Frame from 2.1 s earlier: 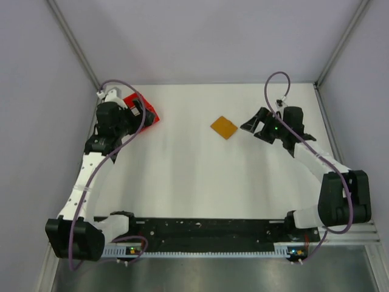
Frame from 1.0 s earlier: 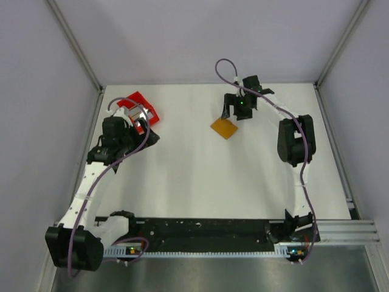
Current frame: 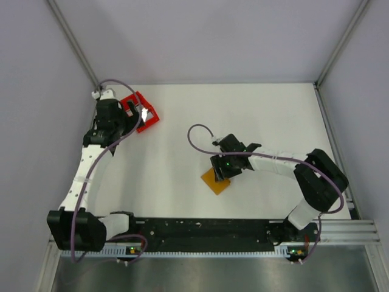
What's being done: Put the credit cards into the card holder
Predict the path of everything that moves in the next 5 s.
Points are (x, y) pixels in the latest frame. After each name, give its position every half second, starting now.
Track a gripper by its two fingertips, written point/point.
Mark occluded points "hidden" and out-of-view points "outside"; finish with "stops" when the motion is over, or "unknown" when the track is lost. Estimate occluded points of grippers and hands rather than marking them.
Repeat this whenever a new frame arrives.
red bin with credit cards: (139, 112) (139, 112) (140, 112) (146, 111) (158, 113) (193, 121) (224, 137) stops
robot's left gripper: (121, 129)/(140, 119) (114, 120)/(129, 111) (124, 115)/(131, 111) (132, 114)/(135, 113) (141, 114)/(141, 114) (183, 120)/(183, 120) (209, 134)/(213, 133) (189, 136)/(202, 134) (168, 164)/(182, 161) (168, 164)/(182, 160) (148, 164)/(161, 155)
robot's right gripper: (216, 180)/(226, 176) (211, 168)/(223, 163) (216, 172)/(227, 168) (216, 173)/(228, 169) (218, 174)/(230, 170) (236, 164)/(249, 162) (238, 168)/(250, 167) (225, 181)/(236, 180) (219, 183)/(225, 182) (222, 179)/(222, 179) (227, 173)/(227, 172)

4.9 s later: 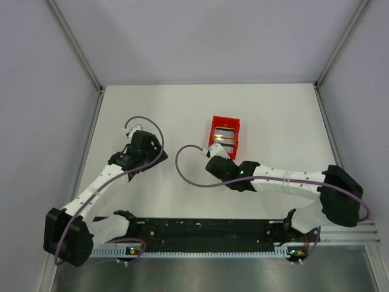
mustard yellow card holder: hidden (210, 181) (210, 186) (210, 186) (208, 185) (206, 183) (205, 182) (205, 182) (205, 183) (204, 185) (204, 187)
robot's left gripper: (152, 162)/(165, 155) (137, 171)/(149, 161) (161, 166)/(176, 160) (189, 177)/(202, 176) (197, 184)/(204, 183) (194, 190)/(198, 190) (190, 172)/(202, 172) (189, 180)/(200, 181) (191, 180)/(196, 181) (194, 179)/(195, 179) (195, 178)/(196, 178)
robot's right gripper: (229, 173)/(229, 173) (211, 192)/(212, 191) (221, 192)/(232, 188) (219, 196)/(229, 197) (214, 183)/(222, 185) (205, 172)/(212, 172) (211, 172)/(218, 171) (207, 182)/(213, 181) (206, 185)/(211, 185) (204, 189)/(207, 189) (203, 191)/(203, 191)

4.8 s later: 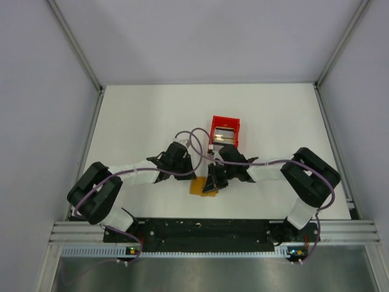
robot's left gripper: (194, 178)/(196, 178) (196, 177)/(197, 177) (196, 177)/(197, 177) (193, 179)/(197, 178) (180, 178)/(191, 176) (180, 194)/(191, 192) (183, 190)/(195, 188) (193, 198)/(202, 196) (194, 193)/(204, 192) (190, 178)/(203, 177) (192, 176)/(206, 176)
robot's right gripper: (203, 191)/(203, 191) (203, 190)/(203, 190) (200, 191)/(200, 191) (207, 202)/(208, 199) (212, 182)/(218, 178) (214, 185)/(221, 182) (212, 187)/(220, 186) (196, 173)/(203, 172) (192, 168)/(199, 166) (229, 124)/(242, 124) (234, 128)/(245, 128)

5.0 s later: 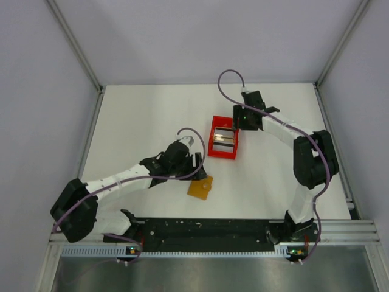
red bin with credit cards: (224, 137) (234, 149) (241, 155) (243, 156) (243, 156) (243, 156) (243, 155) (243, 156) (244, 158) (247, 160) (247, 161)
robot's left gripper: (192, 176)/(206, 176) (196, 175)/(209, 175) (206, 168)/(220, 169) (217, 171)/(228, 170) (219, 174)/(229, 172) (225, 171)/(231, 170) (225, 171)/(230, 170) (223, 170)/(229, 169) (223, 169)/(227, 168) (221, 164)/(224, 163) (221, 164)/(224, 164)
robot's right gripper: (233, 128)/(245, 128) (247, 142)/(254, 144) (252, 144)/(263, 147) (238, 148)/(246, 147) (240, 151)/(248, 149) (238, 153)/(243, 152) (233, 155)/(237, 154) (231, 157)/(235, 156) (233, 162)/(238, 160) (234, 168)/(241, 166) (235, 159)/(245, 159)

